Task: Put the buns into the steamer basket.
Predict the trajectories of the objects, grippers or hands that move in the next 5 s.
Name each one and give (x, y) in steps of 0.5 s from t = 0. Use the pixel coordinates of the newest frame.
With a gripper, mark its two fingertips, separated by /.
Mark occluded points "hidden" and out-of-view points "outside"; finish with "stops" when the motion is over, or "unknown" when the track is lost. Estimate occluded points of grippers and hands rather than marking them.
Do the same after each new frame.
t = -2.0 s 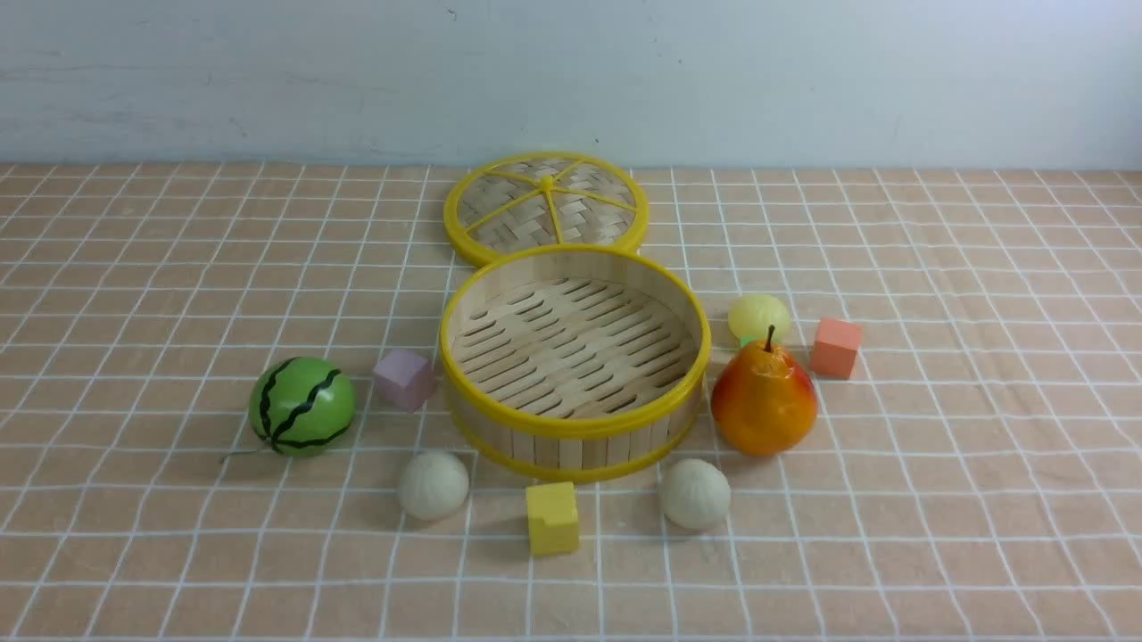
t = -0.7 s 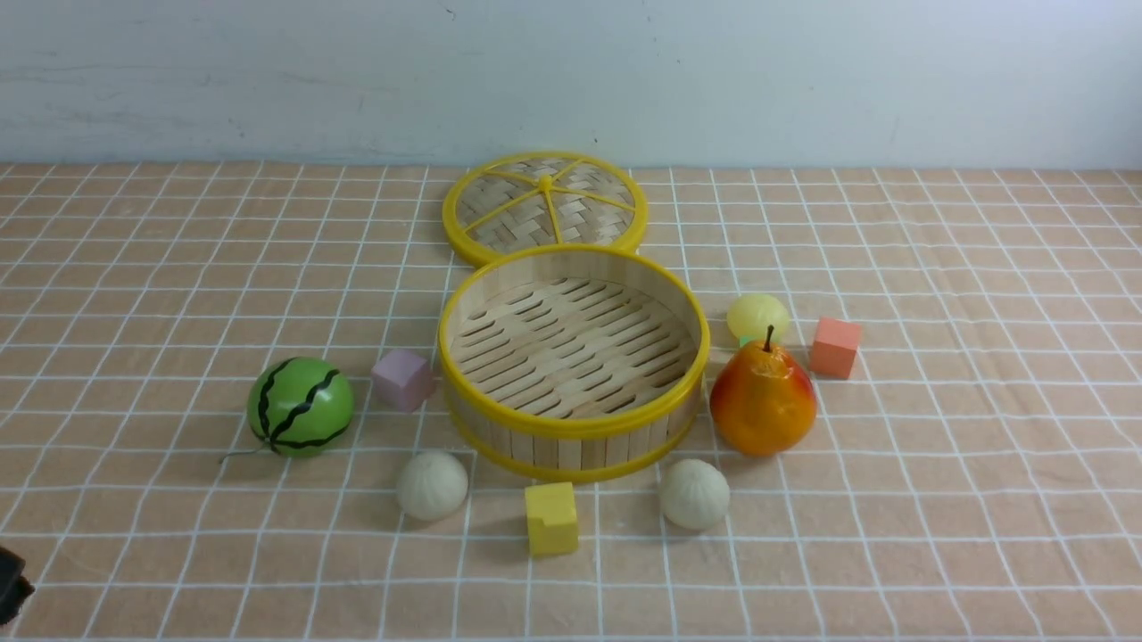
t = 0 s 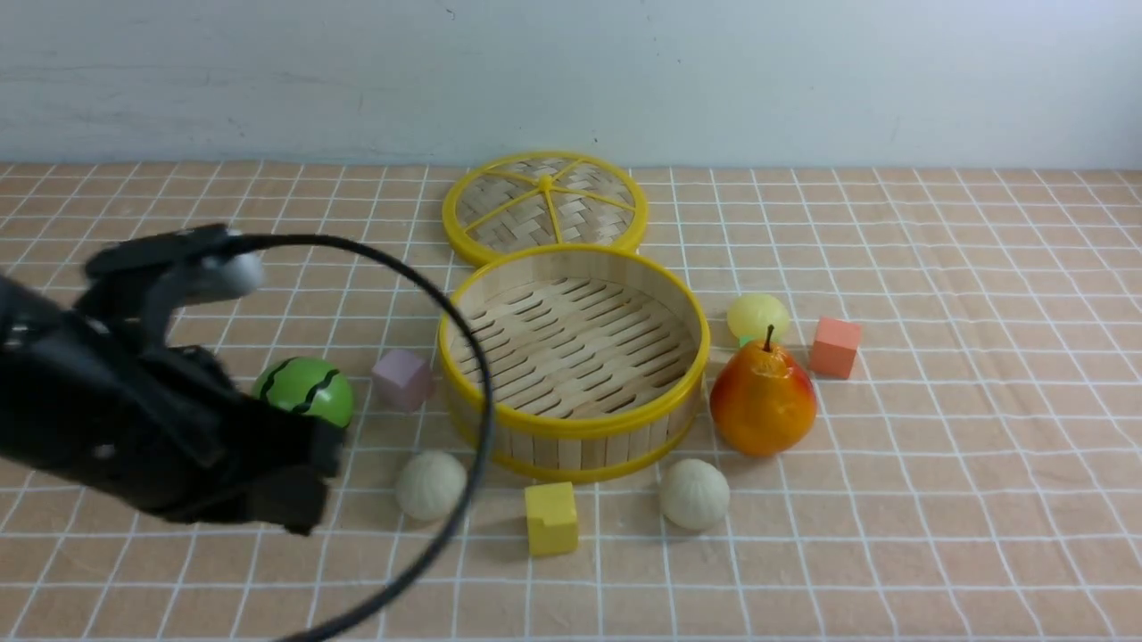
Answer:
white bun: (432, 485) (432, 485) (432, 485) (429, 485) (449, 449) (475, 405) (501, 360) stops
robot's left gripper: (294, 506)/(294, 506) (401, 467)/(428, 472) (409, 448)/(455, 455) (432, 467)/(435, 468) (476, 296)/(476, 296) (482, 314)/(533, 327) (385, 287)/(385, 287) (190, 536)/(190, 536) outside outside outside
robot's right gripper: outside outside outside outside outside outside outside outside outside (1057, 549)/(1059, 549) (771, 481)/(778, 478)

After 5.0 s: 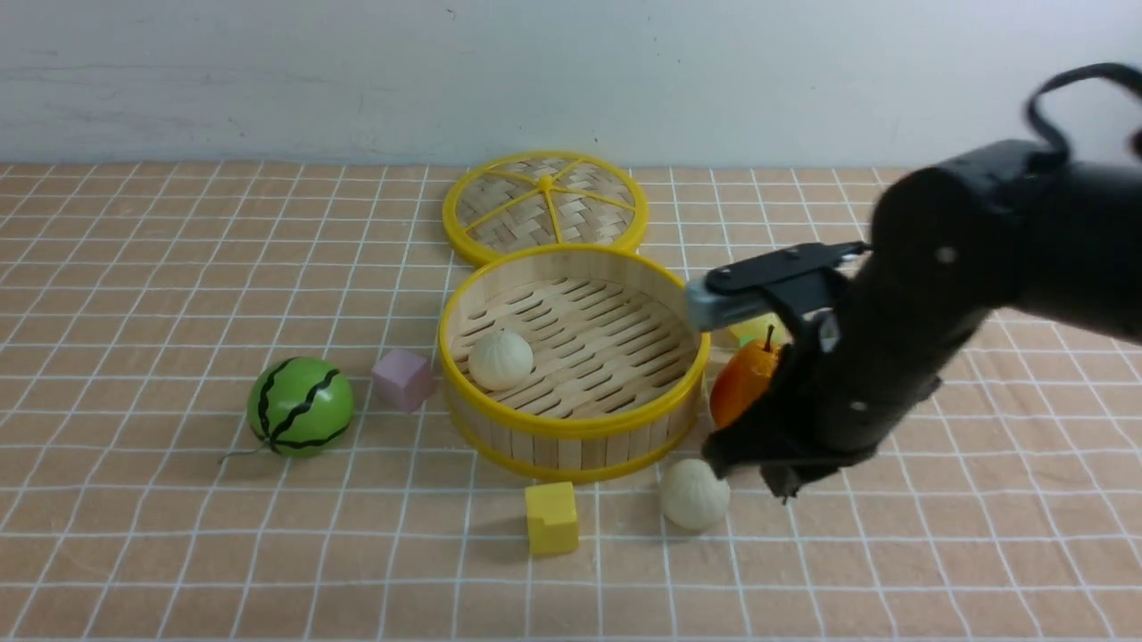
white bun: (694, 494) (694, 494) (694, 499) (657, 398) (605, 387) (600, 378) stops
yellow bun: (758, 321) hidden hidden (758, 321) (758, 321) (758, 321) (758, 321) (758, 321) (762, 262) (653, 250) (574, 295)
robot's right gripper: (771, 481)/(778, 478) (661, 453)/(700, 439) (668, 485)/(705, 472) (680, 424)/(684, 422) (587, 374)/(619, 366) (757, 256)/(814, 246) (764, 290)/(798, 290) (746, 303)/(778, 301) (767, 290)/(769, 290) (652, 177)/(655, 176) (560, 295)/(589, 286)

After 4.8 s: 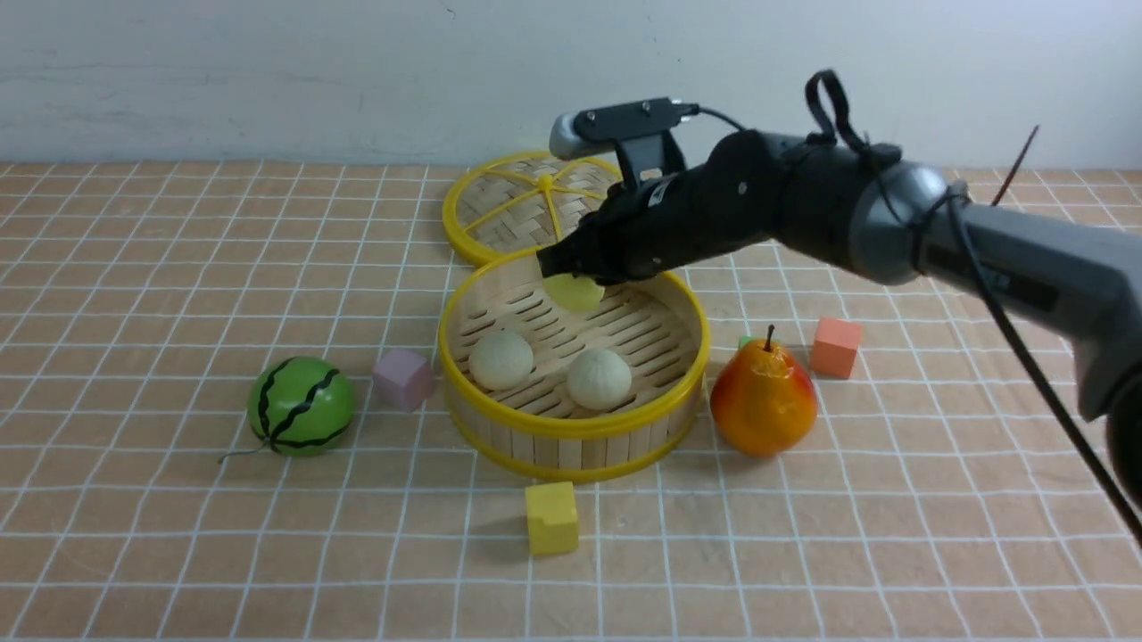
yellow bun: (575, 285) (573, 309) stops
robot's right gripper: (574, 257)/(582, 255) (568, 278)/(625, 253) (807, 176)/(833, 167) (1033, 214)/(1040, 210) (1058, 209)/(1068, 205) outside outside outside stops

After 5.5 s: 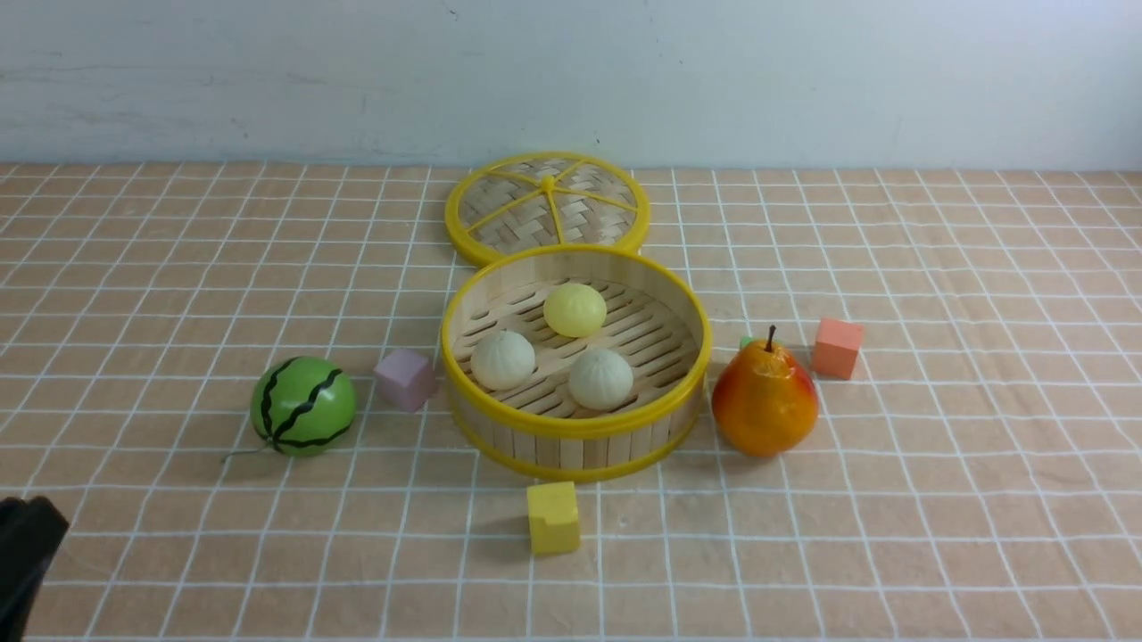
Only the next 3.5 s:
robot's left gripper: (25, 517)/(48, 518) outside outside outside stops

